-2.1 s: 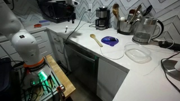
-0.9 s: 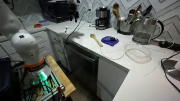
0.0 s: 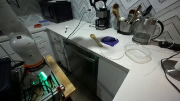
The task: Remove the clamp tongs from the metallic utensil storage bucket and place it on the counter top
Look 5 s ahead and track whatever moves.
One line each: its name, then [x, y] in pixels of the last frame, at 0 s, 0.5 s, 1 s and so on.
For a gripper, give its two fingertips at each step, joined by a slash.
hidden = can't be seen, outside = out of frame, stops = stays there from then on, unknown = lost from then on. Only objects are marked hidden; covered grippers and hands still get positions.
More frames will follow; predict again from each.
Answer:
gripper: [106, 7]/[97, 10] [113, 3]/[103, 6] [113, 3]/[103, 6] [116, 4]/[107, 7] [121, 8]/[112, 10] [122, 11]/[113, 13] [122, 13]/[114, 15] [122, 15]/[115, 16] [121, 16]/[117, 16] [120, 14]/[119, 14] [120, 10]/[119, 10]

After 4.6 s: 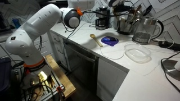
metal clamp tongs: [120, 22] [120, 19] [120, 16] [120, 13] [120, 8] [112, 12] [104, 17] [97, 20] [93, 21] [94, 21] [101, 22]
gripper: [120, 13]/[119, 14] [121, 9]/[119, 9] [122, 3]/[120, 3] outside outside [114, 1]/[113, 0] [105, 5]/[104, 5] [98, 10]/[97, 10] [93, 11]/[92, 11] [94, 11]/[93, 11] [102, 11]/[101, 10]

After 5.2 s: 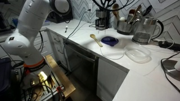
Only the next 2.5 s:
metal clamp tongs: [103, 22] [108, 27] [109, 30] [109, 33] stops
gripper: [105, 12]/[103, 11] [110, 20]/[108, 20] [109, 24]/[107, 24] [108, 25]/[107, 25] [110, 25]/[107, 24] [120, 18]/[112, 18]

